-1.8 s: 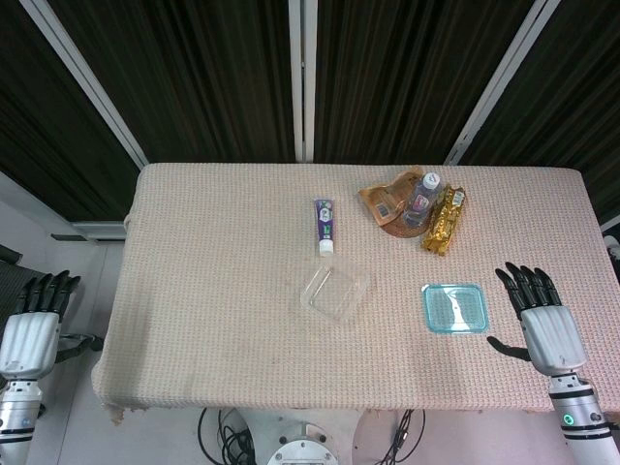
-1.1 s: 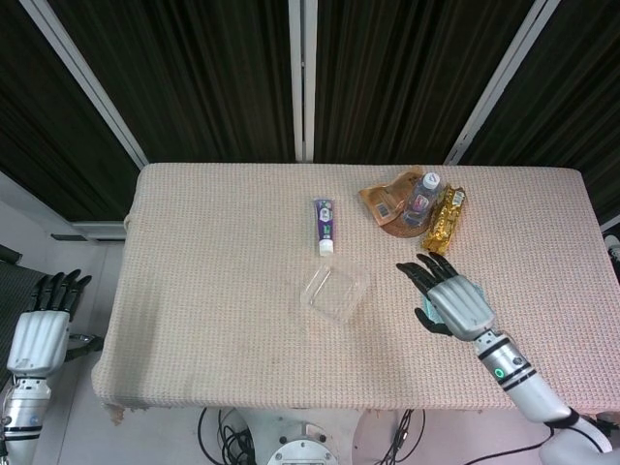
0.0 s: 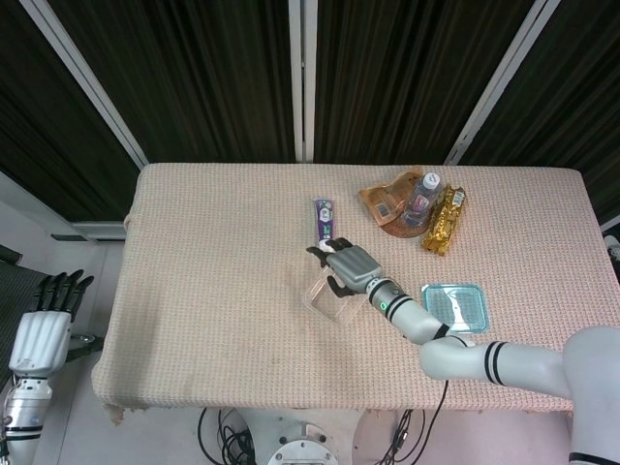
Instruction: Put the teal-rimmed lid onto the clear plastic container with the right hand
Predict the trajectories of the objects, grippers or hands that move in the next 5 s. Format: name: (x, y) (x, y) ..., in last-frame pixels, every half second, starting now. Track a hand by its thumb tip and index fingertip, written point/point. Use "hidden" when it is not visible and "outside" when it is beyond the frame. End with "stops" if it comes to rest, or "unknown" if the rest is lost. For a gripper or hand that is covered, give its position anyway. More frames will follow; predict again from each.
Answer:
clear plastic container: (336, 295) (351, 306) (356, 310) stops
teal-rimmed lid: (454, 308) (454, 308) (454, 308) (454, 308) (442, 301) (426, 292) (426, 292) (425, 292) (428, 289) (419, 294) (381, 307)
right robot hand: (328, 277)/(306, 249) (362, 300)/(343, 253) (438, 319)/(428, 259) (483, 330)/(479, 269) (472, 322)/(465, 263) (451, 310)/(438, 252) (438, 318)/(412, 263) (431, 317)/(401, 266) (431, 315)/(404, 261) (420, 321)/(396, 262) (383, 336)/(357, 276)

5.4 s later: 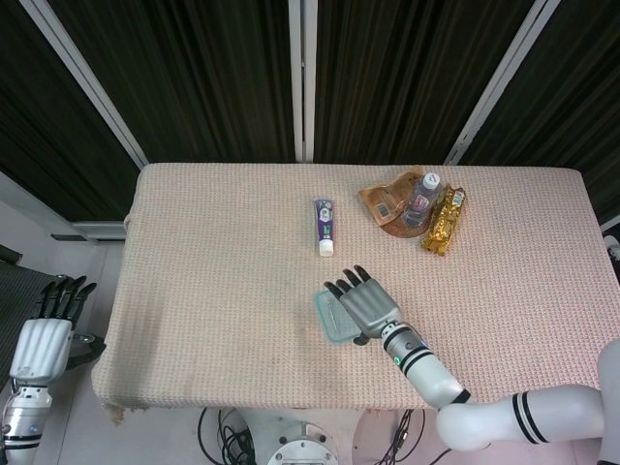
right robot hand: (354, 341)/(325, 283) (357, 338)/(327, 283) (355, 337)/(325, 282) (352, 336)/(323, 281) (353, 337)/(324, 282) (362, 342)/(333, 285) (386, 356)/(358, 296) (391, 359)/(365, 300) (374, 354)/(344, 296) (350, 355)/(316, 299) (348, 361)/(311, 307)
human hand on the right: outside outside outside outside (12, 254)/(19, 252) (49, 227)/(57, 227) (103, 204)/(111, 204) (113, 201)/(122, 201) (110, 196)/(120, 197) stops
human hand on the left: outside outside outside outside outside (59, 380)/(60, 392) (79, 349)/(82, 360) (61, 327)/(66, 340) (51, 318)/(55, 332) stops

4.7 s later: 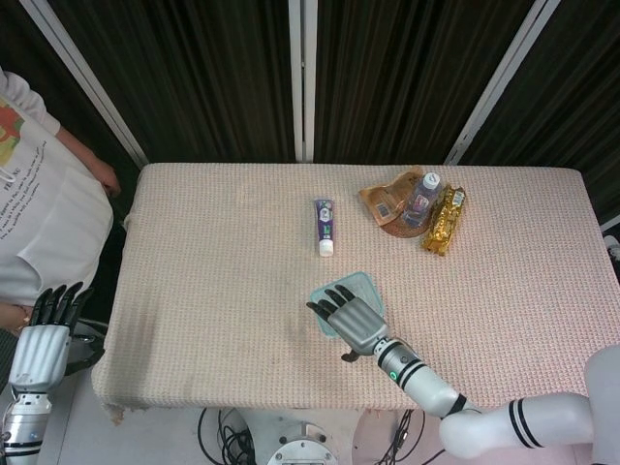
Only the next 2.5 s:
right robot hand: (342, 357)/(306, 303) (352, 363)/(315, 309) (362, 378)/(325, 325) (372, 356)/(342, 297) (374, 336)/(350, 278) (386, 328)/(368, 266)
human hand on the right: (108, 193)/(117, 195) (108, 193)/(118, 196) (110, 195)/(119, 197) (113, 195)/(121, 197) (118, 200)/(126, 201) (124, 210)/(131, 208)
human hand on the left: (48, 314)/(52, 328) (50, 314)/(54, 328) (50, 316)/(54, 330) (52, 314)/(56, 329) (54, 319)/(59, 333) (59, 326)/(65, 340)

